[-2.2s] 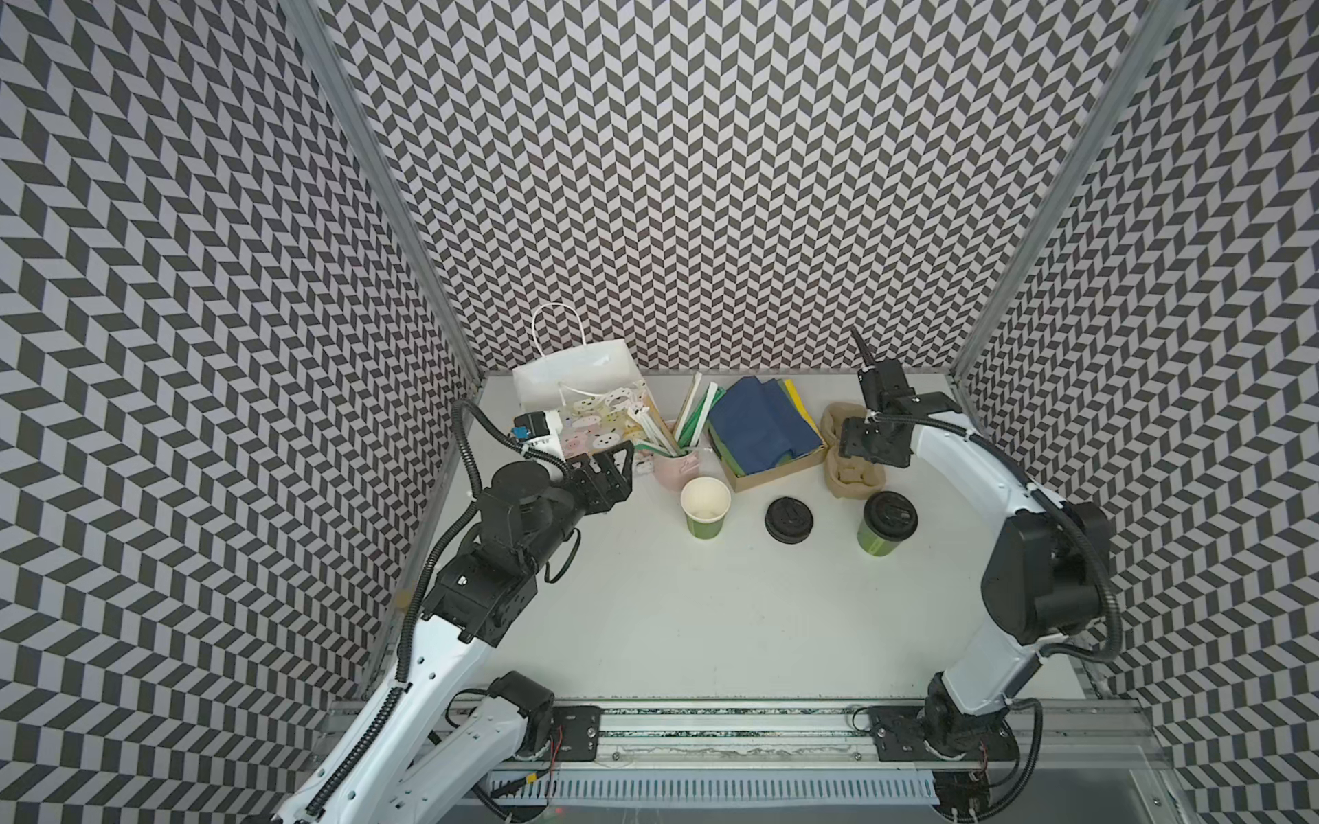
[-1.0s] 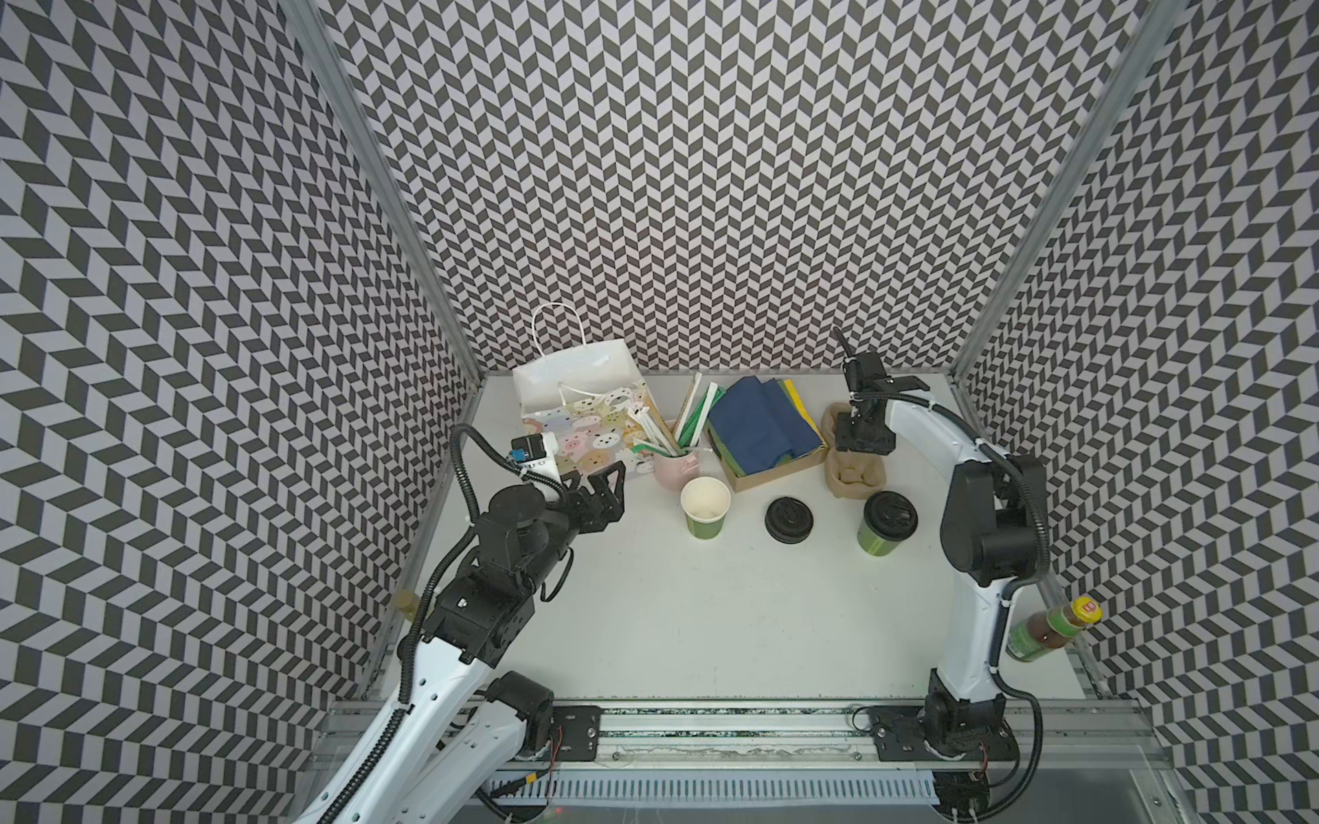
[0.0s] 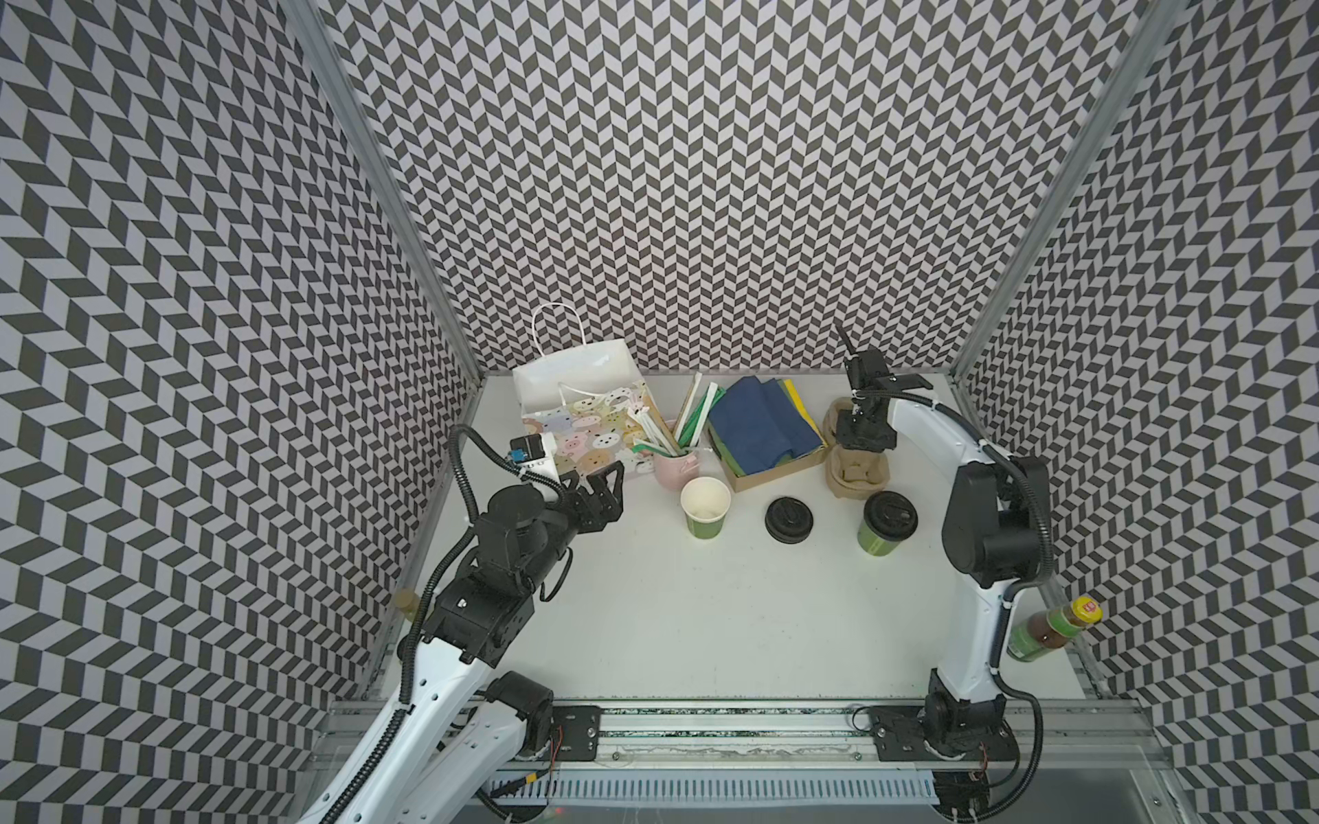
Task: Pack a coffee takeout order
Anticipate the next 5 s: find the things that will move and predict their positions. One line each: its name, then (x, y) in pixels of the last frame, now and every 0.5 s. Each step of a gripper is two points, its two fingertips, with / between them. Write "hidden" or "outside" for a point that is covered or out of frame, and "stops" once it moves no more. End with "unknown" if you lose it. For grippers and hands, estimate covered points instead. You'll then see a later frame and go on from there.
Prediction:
brown pulp cup carrier: (855, 445) (866, 428) (852, 436) (822, 527) (818, 579) stops
left gripper: (620, 461)/(596, 476) (620, 461)/(596, 476) (612, 458)/(588, 473) (602, 451)/(579, 466) (581, 410)/(563, 422) (534, 383)/(515, 381) (531, 379)/(512, 369) (533, 371)/(514, 358) (538, 369)/(517, 352) (544, 370)/(528, 356) (543, 381)/(532, 372)
right gripper: (839, 441)/(841, 431) (847, 426)/(849, 416) (839, 446)/(840, 434) (814, 542)/(812, 529) (806, 589)/(804, 577) (800, 595)/(795, 581) (797, 591)/(793, 569) (794, 581)/(789, 550) (794, 577)/(787, 540) (792, 581)/(785, 544) (789, 585)/(781, 548)

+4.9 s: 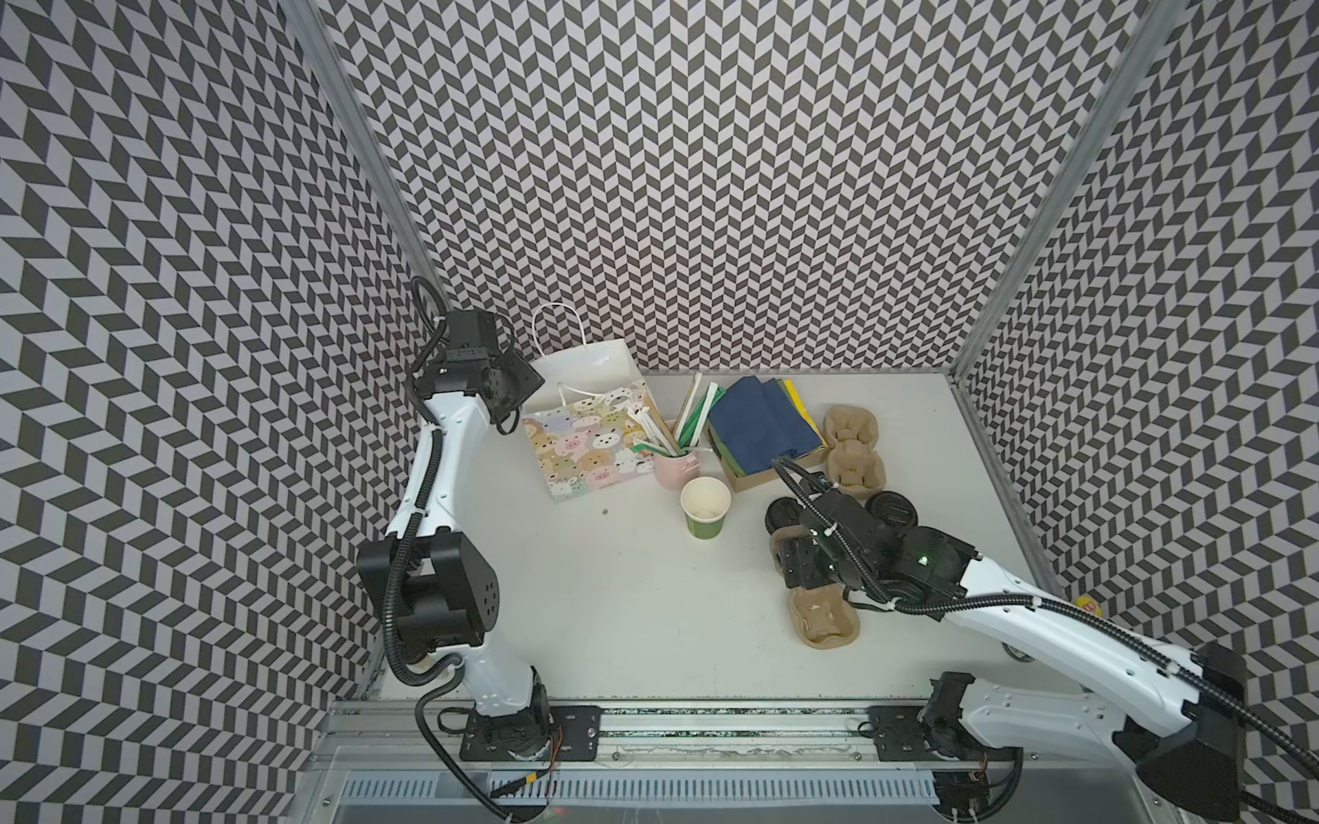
patterned paper bag with white handles: (585, 416) (585, 416) (585, 416) (557, 403) (558, 436) (603, 536) (649, 586) (674, 593) stops
left gripper: (544, 381)/(532, 371) (540, 381)/(534, 375) (538, 379)/(534, 375) (502, 374)/(495, 367) (498, 401)/(491, 393) (543, 475)/(537, 471) (589, 518)/(583, 512) (612, 531)/(606, 525) (625, 505)/(613, 497) (626, 454)/(609, 449) (652, 465)/(633, 457)
right gripper: (789, 585)/(781, 548) (787, 587)/(781, 550) (785, 589)/(779, 552) (787, 589)/(780, 552) (787, 587)/(781, 550) (787, 580)/(779, 543) (789, 583)/(782, 546) (794, 599)/(787, 566) (798, 596)/(791, 574) stops

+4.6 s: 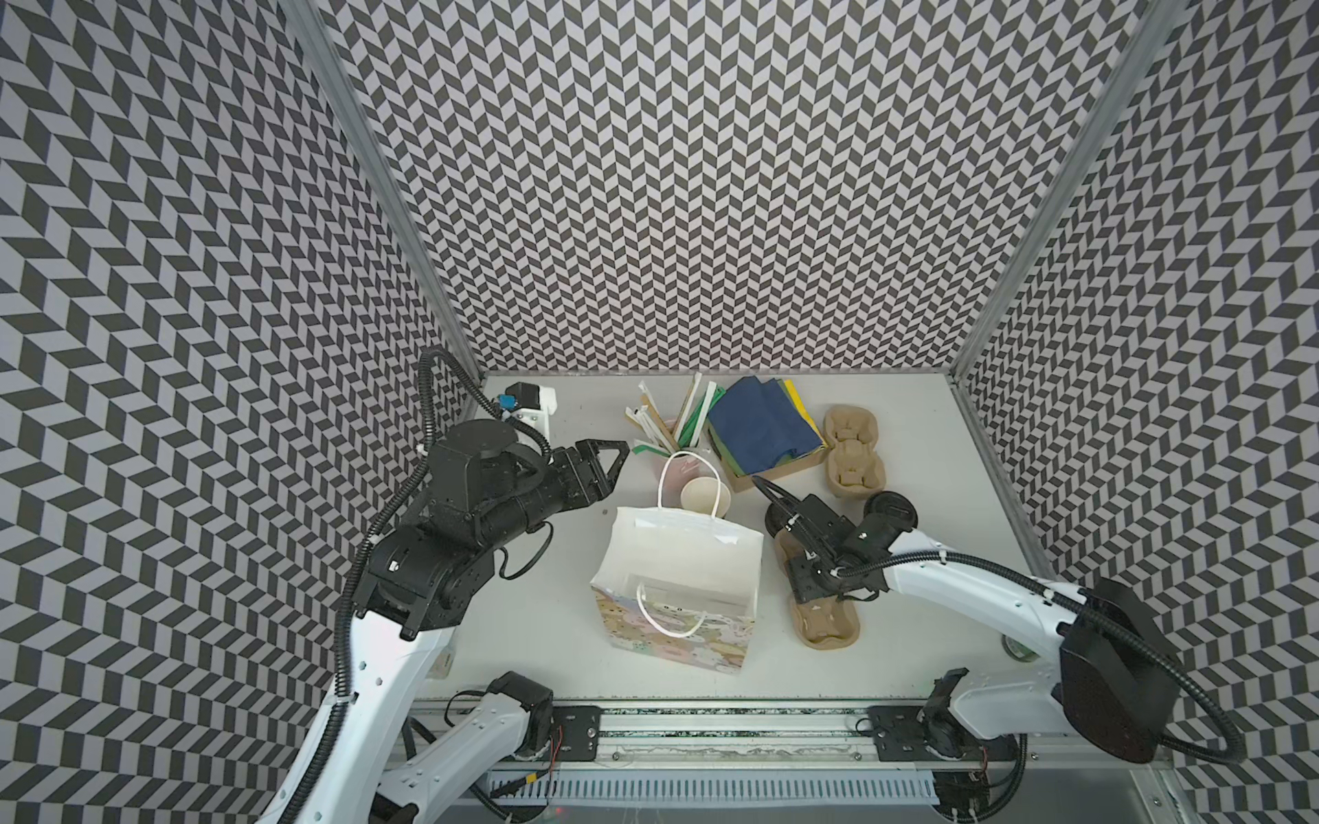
patterned paper bag with white handles: (678, 587) (678, 587) (678, 587) (680, 584) (683, 574) (684, 554) (687, 543) stops
left gripper: (627, 447)/(608, 443) (656, 468)/(637, 459) (670, 477)/(655, 468) (671, 472)/(662, 465) (673, 461)/(669, 455) (682, 448)/(678, 442) (683, 436)/(679, 430) (684, 432)/(678, 427) (668, 418)/(648, 417) (653, 415)/(623, 412) (639, 413)/(598, 407)

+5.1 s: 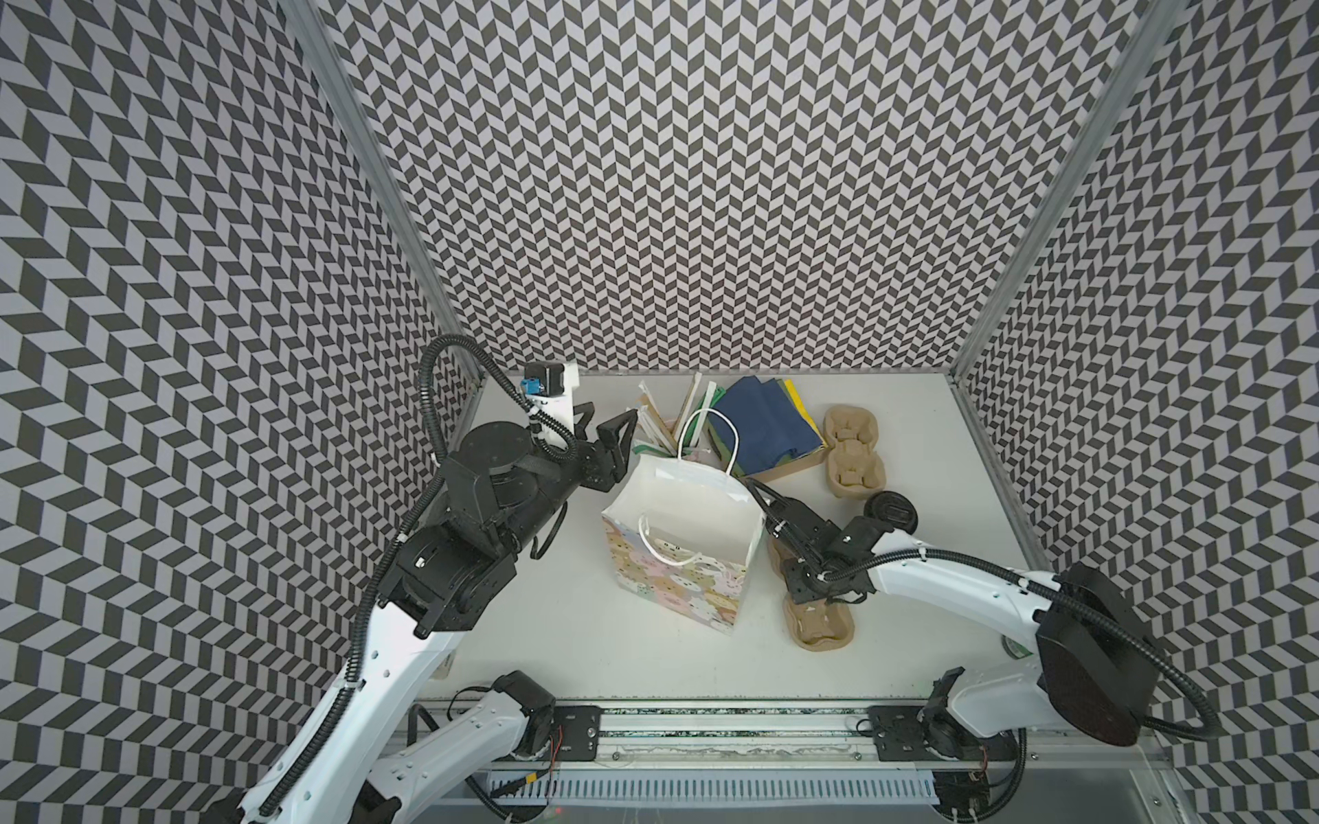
brown pulp cup carrier: (812, 589) (812, 589) (813, 589) (818, 582) (827, 543) (824, 510) (772, 493) (720, 476) (696, 481) (702, 503) (706, 516)
left gripper: (635, 412)/(591, 406) (621, 410)/(574, 406) (616, 410)/(569, 406) (615, 410)/(568, 406) (611, 412)/(565, 408) (603, 417)/(558, 413) (581, 429)/(537, 431) (559, 442)/(516, 448) (544, 449)/(501, 457) stops
right gripper: (795, 602)/(791, 587) (795, 599)/(791, 588) (796, 600)/(792, 590) (803, 595)/(799, 584) (818, 559)/(814, 548) (821, 528)/(816, 516) (771, 512)/(765, 501) (721, 497)/(713, 486) (696, 497)/(687, 487) (702, 520)/(693, 510) (706, 535)/(698, 525)

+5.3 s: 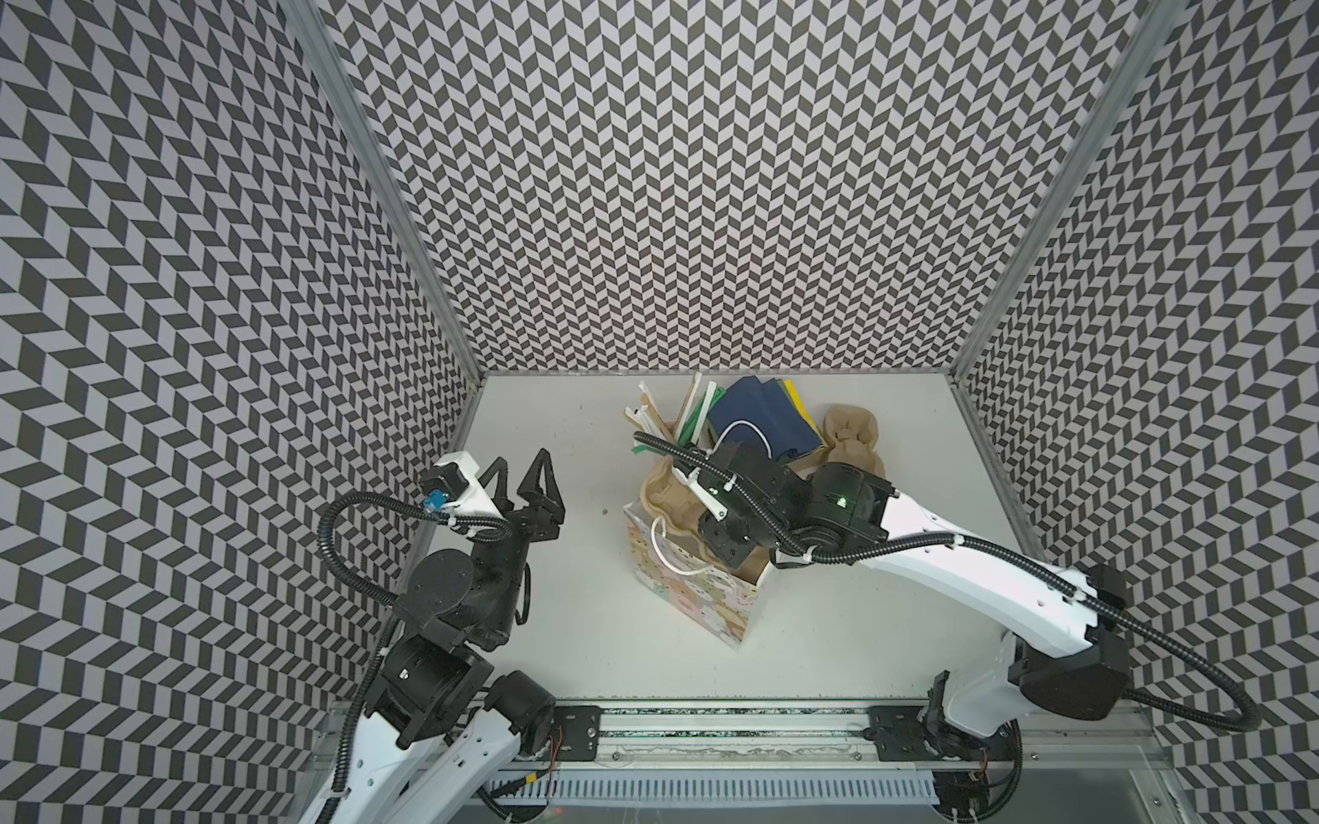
patterned paper bag with white handles: (701, 554) (703, 561) (710, 566) (715, 569) (717, 570) (722, 575) stops
brown pulp cup carrier: (707, 521) (707, 531) (712, 541) (717, 547) (718, 555) (722, 566) (727, 579) stops
right gripper: (707, 540)/(699, 529) (704, 550)/(696, 540) (708, 560)/(700, 550) (715, 566)/(707, 555) (715, 572)/(707, 562) (715, 582)/(707, 572) (717, 591)/(709, 581) (716, 589)/(707, 577) (718, 589)/(706, 575) (723, 592)/(702, 572) (720, 587)/(695, 563)

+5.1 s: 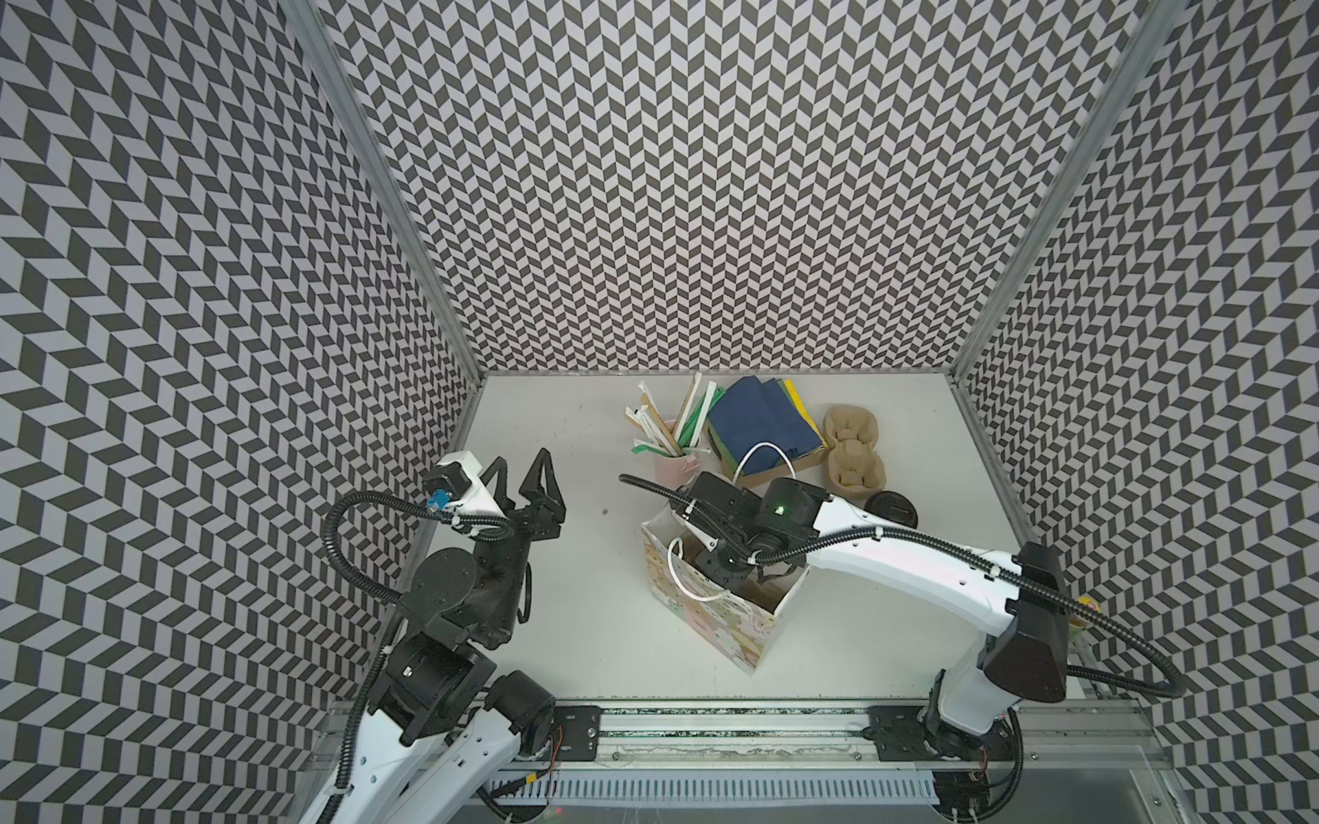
left gripper: (546, 449)/(503, 457) (594, 463)/(550, 462) (642, 477)/(597, 466) (686, 493)/(647, 476) (694, 496)/(670, 483) (688, 497)/(674, 489) (688, 502)/(678, 495) (687, 499)/(679, 493) (683, 493)/(678, 488) (684, 483)/(680, 478) (688, 472)/(684, 468)
right gripper: (719, 585)/(692, 560) (741, 562)/(711, 528) (762, 539)/(730, 495) (788, 526)/(758, 475) (817, 501)/(802, 449) (857, 491)/(859, 443) (871, 503)/(879, 456) (866, 510)/(874, 465) (864, 512)/(871, 470) (865, 519)/(871, 478) (866, 527)/(873, 485)

